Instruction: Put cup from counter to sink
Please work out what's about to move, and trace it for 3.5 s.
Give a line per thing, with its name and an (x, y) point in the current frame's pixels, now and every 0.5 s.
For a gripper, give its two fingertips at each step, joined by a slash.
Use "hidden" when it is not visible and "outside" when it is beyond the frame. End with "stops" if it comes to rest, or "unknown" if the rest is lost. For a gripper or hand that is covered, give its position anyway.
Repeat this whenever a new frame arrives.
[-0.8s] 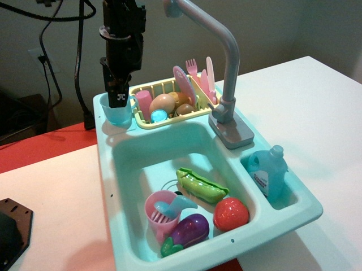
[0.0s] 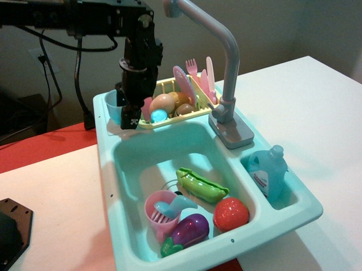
blue cup: (122, 107) (123, 107) (124, 108) (153, 101) (180, 142) (180, 158) (177, 168) (172, 169)
black robot gripper: (129, 128)/(124, 106) (129, 127)/(124, 112) (128, 125)/(124, 117) (159, 120)/(154, 114) (189, 170)/(184, 162) (188, 186)/(183, 178) (186, 195)/(179, 186) (181, 195)/(172, 183)

